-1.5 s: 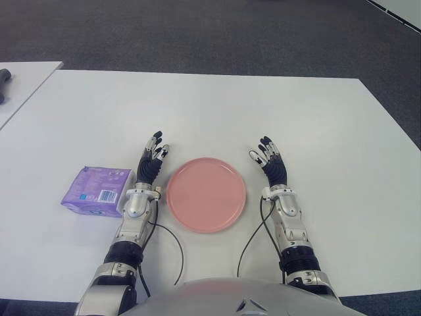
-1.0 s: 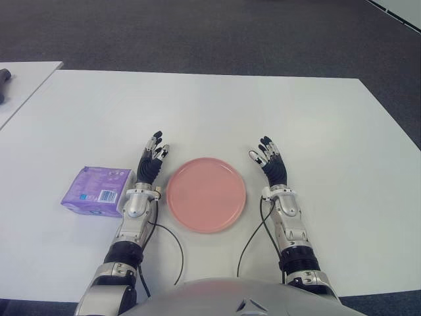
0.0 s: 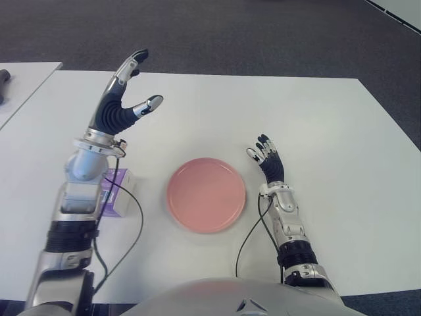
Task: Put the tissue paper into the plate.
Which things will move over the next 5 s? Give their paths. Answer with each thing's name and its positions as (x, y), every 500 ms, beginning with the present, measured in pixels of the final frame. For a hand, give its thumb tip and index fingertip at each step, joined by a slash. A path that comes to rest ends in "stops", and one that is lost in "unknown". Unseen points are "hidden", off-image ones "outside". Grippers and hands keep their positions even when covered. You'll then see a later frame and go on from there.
left robot hand: (161, 98)/(147, 51) (162, 114)/(158, 58) (164, 130)/(170, 64) (134, 153)/(143, 96) (98, 175)/(102, 134) (83, 189)/(86, 149) (79, 204)/(82, 165) (81, 208)/(84, 171) (86, 210)/(89, 173) (95, 208)/(100, 169) (104, 203)/(109, 159)
right robot hand: (248, 150)/(262, 135) (246, 149)/(260, 134) (244, 149)/(259, 134) (242, 148)/(257, 132) (241, 145)/(255, 130) (241, 145)/(254, 127) stops

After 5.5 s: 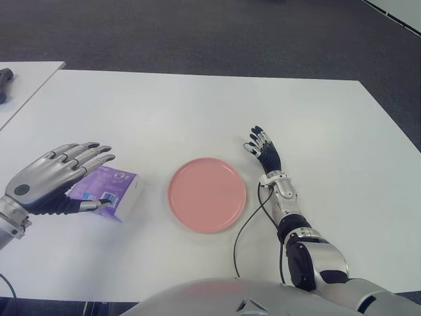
purple tissue pack: (105, 193) (105, 193) (105, 193) (105, 193) (107, 192) (107, 190) (109, 187) (110, 183) (113, 177) (119, 171) (125, 166)
left robot hand: (111, 203)/(114, 157) (114, 203)/(118, 155) (114, 214)/(122, 168) (112, 220)/(123, 176) (114, 226)/(125, 185) (116, 220)/(126, 180) (121, 216)/(129, 176) (123, 210)/(131, 172) (125, 202)/(133, 164) (130, 193)/(139, 158) (138, 187)/(146, 155)

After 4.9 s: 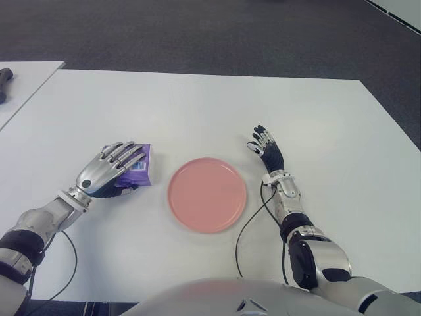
purple tissue pack: (124, 166) (128, 165) (128, 165) (129, 165) (130, 165) (134, 164) (137, 162) (145, 147) (158, 114) (180, 109) (201, 144)
left robot hand: (137, 187)/(145, 155) (141, 186)/(149, 155) (143, 186)/(150, 155) (144, 184)/(145, 156) (147, 179)/(144, 154) (152, 176)/(149, 152) (158, 172)/(154, 148) (166, 158)/(159, 132) (180, 132)/(168, 99) (200, 138)/(190, 99) (217, 170)/(218, 135)

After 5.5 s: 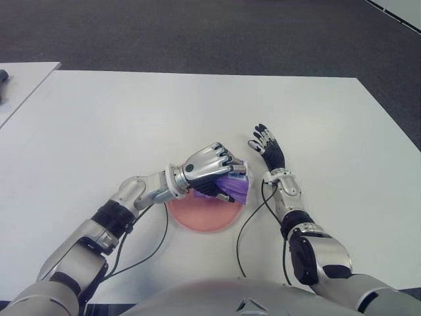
purple tissue pack: (222, 180) (222, 176) (222, 174) (219, 173) (217, 174) (212, 176) (210, 177) stops
left robot hand: (234, 201)/(245, 171) (232, 197)/(244, 171) (231, 196)/(244, 171) (228, 194)/(241, 170) (226, 194)/(239, 171) (230, 202)/(246, 166) (231, 206)/(248, 165) (231, 206)/(247, 165) (232, 195)/(245, 151) (234, 182)/(242, 134) (233, 171)/(237, 119)

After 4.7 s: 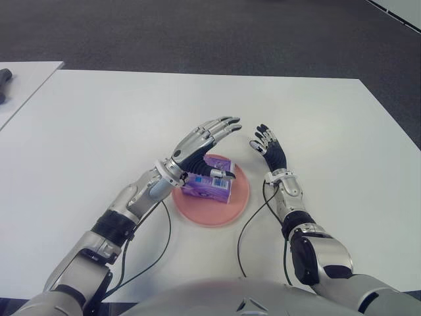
left robot hand: (235, 176)/(241, 127) (232, 167)/(234, 113) (216, 149)/(209, 94) (177, 104)/(153, 70) (174, 113)/(151, 88) (170, 122)/(150, 107) (172, 130)/(153, 118) (176, 136)/(159, 124) (177, 140)/(161, 128) stops

